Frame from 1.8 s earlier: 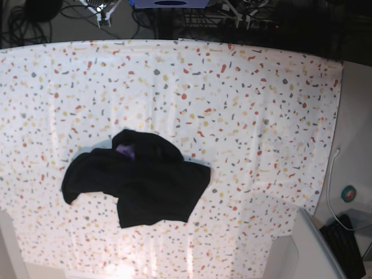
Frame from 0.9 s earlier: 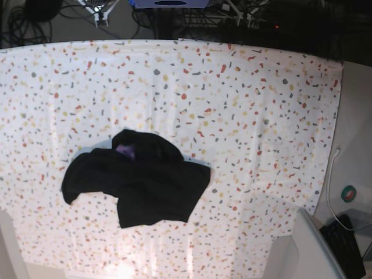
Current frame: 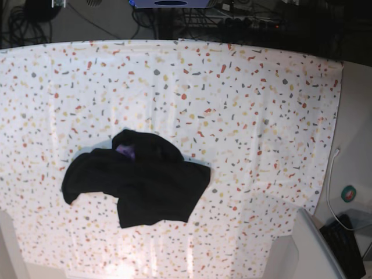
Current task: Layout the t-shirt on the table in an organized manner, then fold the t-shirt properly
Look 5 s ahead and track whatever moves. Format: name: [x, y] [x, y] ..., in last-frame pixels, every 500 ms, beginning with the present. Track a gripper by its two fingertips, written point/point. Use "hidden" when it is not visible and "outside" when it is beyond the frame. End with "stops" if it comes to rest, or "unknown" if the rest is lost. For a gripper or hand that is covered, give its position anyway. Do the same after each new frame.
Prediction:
black t-shirt: [141, 178] [141, 178] [141, 178] [141, 178] [138, 178] [121, 180] [106, 180] [91, 176] [90, 176] [90, 176] [101, 171]
robot's left gripper: outside [305, 50]/[305, 50] [314, 104]/[302, 107] [339, 100]/[325, 105] [338, 100]/[324, 106] [334, 95]/[322, 100] [330, 100]/[327, 102] [335, 99]/[332, 100] [339, 97]/[337, 98] stops
robot's right gripper: outside [60, 64]/[60, 64] [150, 162]/[130, 167] [167, 165]/[150, 179] [166, 176]/[159, 183] [99, 210]/[99, 210] [21, 215]/[21, 215] [43, 206]/[19, 210] [180, 173]/[163, 193] [161, 176]/[142, 191] [163, 176]/[162, 176]

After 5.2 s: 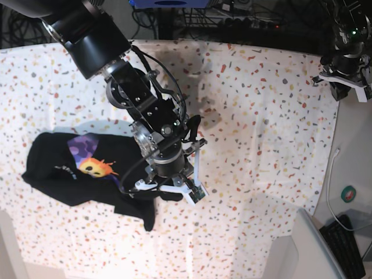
black t-shirt: [109, 169] [96, 170] [65, 201] [73, 194] [212, 171] [191, 184] [142, 190] [142, 190] [142, 190] [140, 188] [138, 185]
robot's left gripper: [341, 96]/[339, 97] [341, 98]/[339, 99] [346, 102]/[344, 103] [352, 97]/[350, 98] [368, 92]/[366, 93] [362, 85]/[361, 87] [362, 84]/[361, 85] [361, 85]/[360, 86] [361, 85]/[360, 86] [356, 89]/[355, 90] [302, 127]/[300, 128]
robot's right gripper: [176, 191]/[176, 191] [76, 200]/[75, 200] [29, 272]/[29, 273] [110, 266]/[109, 266] [277, 256]/[276, 258] [94, 253]/[93, 253] [52, 224]/[31, 224] [79, 174]/[63, 163] [73, 174]/[61, 161] [78, 172]/[66, 158] [66, 158]/[66, 157]

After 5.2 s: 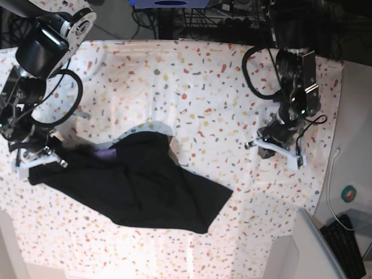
black t-shirt: [137, 184] [134, 183] [133, 182] [132, 181] [131, 180] [131, 180] [171, 173] [165, 165] [159, 157] [153, 149] [158, 145]
robot's left gripper: [269, 154]/[267, 155] [237, 181]/[235, 182] [217, 183]/[215, 185] [226, 174]/[226, 174] [233, 182]/[209, 200] [210, 187]/[209, 187] [273, 184]/[273, 184] [293, 178]/[293, 178] [296, 175]/[295, 175] [295, 173]/[295, 173] [319, 165]/[301, 177]
robot's right gripper: [60, 162]/[59, 161] [55, 158]/[55, 157] [56, 156]/[55, 155] [55, 152]/[54, 151] [64, 156]/[63, 155] [63, 156]/[62, 155] [41, 170]/[40, 169] [39, 175]/[38, 175] [22, 152]/[21, 151] [11, 126]/[10, 126] [15, 129]/[1, 121]

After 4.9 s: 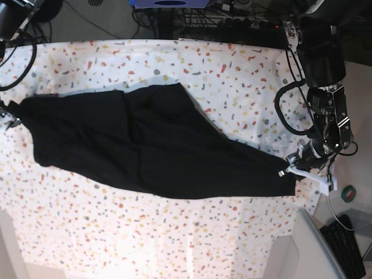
black t-shirt: [148, 145] [185, 145] [188, 145] [188, 145] [180, 149] [171, 154] [169, 158] [169, 158] [169, 158] [163, 154] [152, 148]
robot's left gripper: [300, 173]/[292, 177] [347, 138]/[332, 154] [350, 133]/[336, 149] [347, 114]/[331, 129] [346, 110]/[330, 125] [347, 98]/[331, 111] [348, 99]/[331, 112] [348, 100]/[331, 114] [347, 100]/[331, 113] [345, 108]/[328, 121] [305, 126]/[286, 136]
robot's right gripper: [15, 125]/[3, 116] [84, 147]/[66, 145] [124, 164]/[105, 163] [127, 161]/[109, 159] [119, 199]/[119, 199] [94, 265]/[78, 258] [152, 177]/[128, 183] [181, 150]/[158, 159] [157, 148]/[154, 150] [90, 127]/[89, 127] [71, 82]/[70, 82]

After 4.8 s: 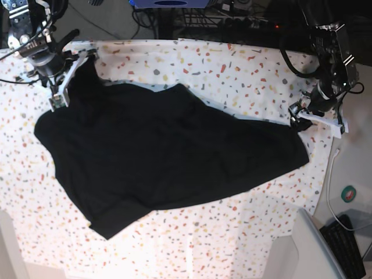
black t-shirt: [154, 149] [149, 147] [144, 146] [138, 154] [134, 164] stops
robot's left gripper: [312, 119]/[294, 131] [305, 146]/[285, 157] [274, 154]/[274, 154] [242, 182]/[242, 181] [225, 231]/[225, 231] [309, 154]/[309, 154] [347, 95]/[347, 95] [346, 94]/[346, 94] [346, 94]/[345, 94] [319, 111]/[319, 111] [293, 145]/[293, 145]
robot's right gripper: [70, 90]/[69, 90] [61, 87]/[60, 87] [51, 92]/[50, 92] [36, 119]/[35, 119] [27, 151]/[26, 151] [30, 129]/[25, 130] [134, 101]/[111, 106] [134, 108]/[117, 102] [135, 116]/[131, 115] [146, 120]/[145, 119] [133, 178]/[132, 178]

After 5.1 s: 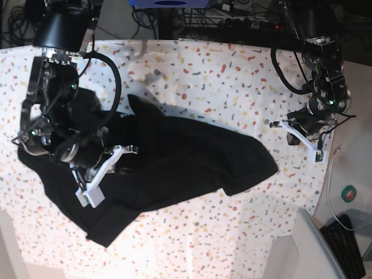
robot's left gripper: [292, 143]/[292, 143] [290, 105]/[290, 105] [290, 106]/[287, 106] [292, 110]/[279, 111] [293, 108]/[280, 109] [297, 109]/[284, 110] [293, 106]/[278, 104] [185, 111]/[175, 95] [157, 89]/[154, 73] [165, 92]/[158, 77] [160, 85]/[160, 84]
robot's right gripper: [132, 174]/[132, 174] [107, 214]/[107, 213] [87, 203]/[73, 199] [118, 124]/[105, 122] [115, 129]/[111, 128] [187, 104]/[187, 104] [200, 115]/[183, 125] [70, 152]/[53, 151] [53, 142]/[37, 138] [54, 142]/[38, 139] [44, 141]/[29, 137]

